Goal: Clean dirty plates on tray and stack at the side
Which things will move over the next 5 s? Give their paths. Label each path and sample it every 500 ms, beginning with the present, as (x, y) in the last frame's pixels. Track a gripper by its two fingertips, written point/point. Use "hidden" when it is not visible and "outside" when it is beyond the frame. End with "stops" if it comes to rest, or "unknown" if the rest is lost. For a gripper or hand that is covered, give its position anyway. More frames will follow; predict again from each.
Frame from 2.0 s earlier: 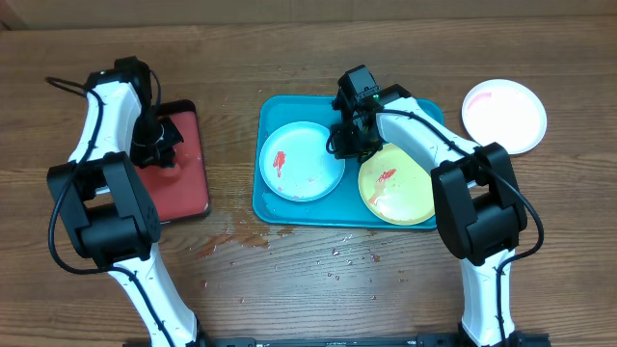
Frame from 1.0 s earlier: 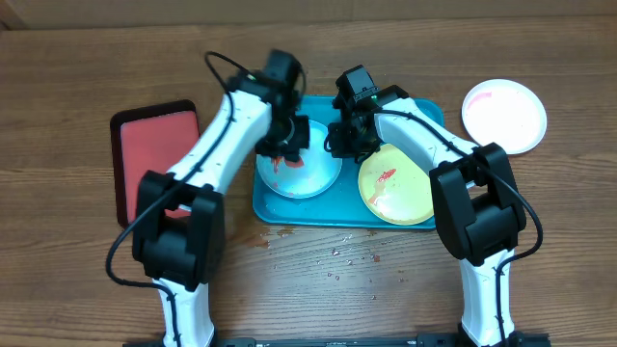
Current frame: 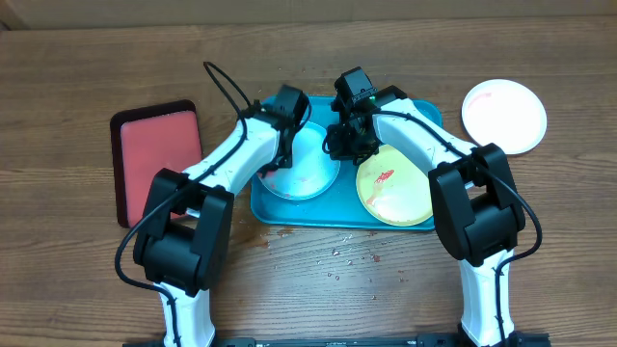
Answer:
green and pink sponge: (273, 163) (292, 148) (292, 156) (292, 163) (288, 164) (279, 157) (266, 144) (253, 131) (284, 150) (303, 157) (289, 136)
robot's left gripper: (257, 159)/(257, 159) (295, 143)/(295, 143) (283, 158)/(306, 158) (287, 149)/(299, 149) (292, 155)/(294, 155) (258, 152)/(258, 152) (281, 121)/(282, 121) (256, 127)/(257, 127) (297, 138)/(298, 138) (308, 159)/(308, 159) (270, 152)/(270, 152)

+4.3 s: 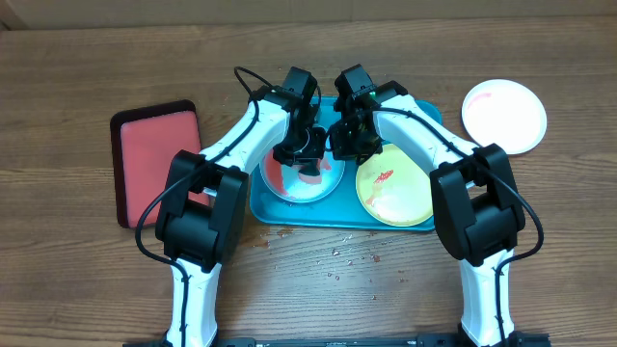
light blue plate: (302, 163) (302, 163) (302, 163) (303, 163) (315, 148) (330, 121) (338, 104) (371, 94) (466, 82) (520, 91) (507, 112)
green and pink sponge: (308, 166) (294, 144) (280, 123) (266, 101) (194, 117) (158, 124) stops
robot's left gripper: (312, 160)/(312, 160) (285, 155)/(285, 155) (263, 149)/(263, 149) (257, 92)/(257, 92) (181, 117)/(181, 117) (151, 124)/(152, 124) stops
robot's right gripper: (343, 155)/(343, 155) (343, 156)/(343, 156) (343, 157)/(343, 157) (346, 161)/(346, 161) (354, 130)/(354, 130) (366, 96)/(366, 96) (354, 90)/(354, 90) (385, 101)/(385, 101) (530, 96)/(530, 96) (560, 116)/(560, 117) (536, 133)/(541, 137)

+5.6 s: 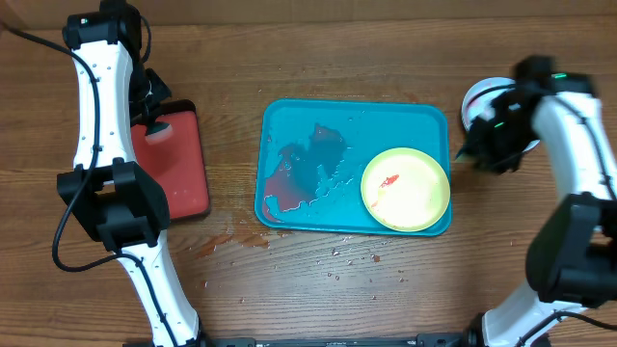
yellow plate: (405, 190) (405, 190) (405, 190) (405, 190) (405, 190) (399, 184) (386, 172) (380, 167) stops
green and pink sponge: (154, 124) (154, 124) (154, 124) (154, 124) (155, 124) (165, 120) (244, 113) (294, 121) (346, 142) (363, 160) (360, 159)
robot's left gripper: (150, 124)/(151, 123) (150, 125)/(151, 124) (151, 124)/(151, 124) (151, 124)/(151, 124) (151, 123)/(151, 123) (166, 117)/(166, 117) (249, 108)/(250, 108) (303, 113)/(304, 113) (352, 137)/(353, 137) (373, 153)/(374, 153) (343, 148)/(344, 148)
robot's right gripper: (453, 164)/(468, 172) (446, 206)/(457, 211) (430, 202)/(454, 217) (435, 212)/(451, 224) (431, 210)/(445, 221) (426, 206)/(434, 211) (419, 182)/(427, 186) (418, 178)/(418, 178) (416, 170)/(416, 170) stops

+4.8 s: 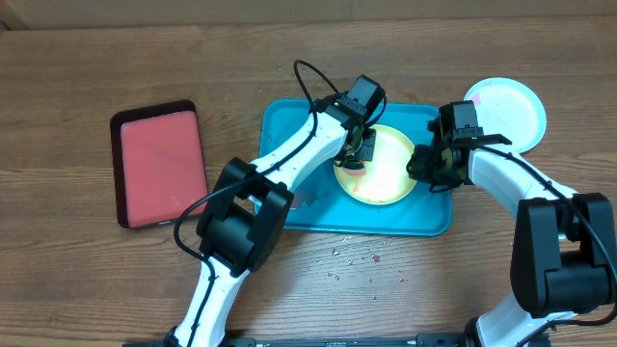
yellow plate: (376, 165) (377, 165) (376, 166) (371, 164) (356, 154) (350, 142) (354, 130) (364, 117) (387, 100) (410, 83) (458, 76)
green and pink sponge: (357, 158) (365, 161) (371, 159) (344, 141) (244, 134) (181, 140) (174, 163) (172, 172) stops
robot's left gripper: (352, 151)/(352, 151) (366, 149)/(366, 149) (365, 157)/(366, 157) (329, 127)/(329, 127) (234, 111)/(234, 111) (169, 141)/(169, 141) (171, 158)/(171, 158) (142, 165)/(171, 150) (128, 127)/(170, 101) stops
robot's right gripper: (417, 172)/(417, 172) (417, 173)/(417, 173) (418, 175)/(418, 175) (419, 178)/(419, 179) (406, 139)/(406, 139) (397, 138)/(397, 138) (395, 110)/(395, 110) (378, 106)/(378, 106) (376, 99)/(376, 99) (398, 102)/(398, 102) (547, 86)/(547, 86)

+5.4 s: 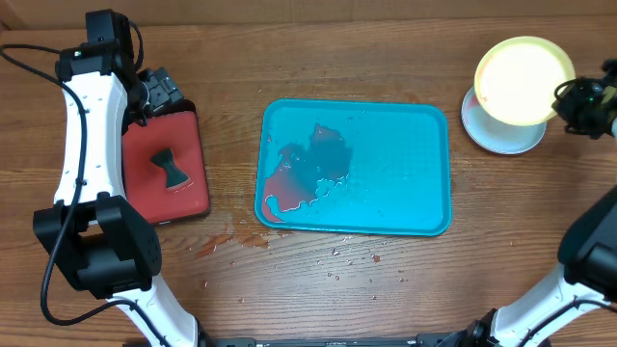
yellow plate: (524, 81) (513, 98) (502, 115) stops
robot's right gripper: (559, 107)/(559, 107) (538, 118)/(555, 136) (519, 133)/(550, 164) (455, 166)/(501, 192) (446, 169)/(493, 192) (449, 150)/(496, 169) (457, 152)/(506, 159) (438, 177)/(484, 171) (427, 192)/(475, 172) (431, 196)/(480, 178) (446, 192)/(500, 181)

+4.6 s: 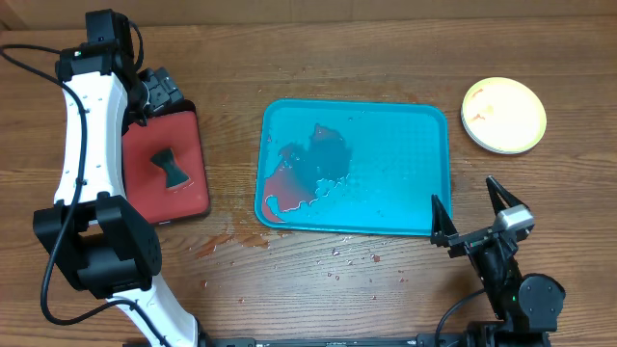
robot's left gripper: (129, 127)/(171, 101) (129, 127)/(171, 101) (129, 127)/(171, 101) (129, 127)/(171, 101) (129, 127)/(171, 101) (127, 136)/(172, 112) (132, 134)/(186, 126) (137, 174)/(193, 171) (147, 194)/(202, 191) (148, 199)/(202, 195) (155, 207)/(207, 201)
robot's right gripper: (434, 194)/(485, 178) (447, 191)/(501, 181) (446, 195)/(496, 192) stops

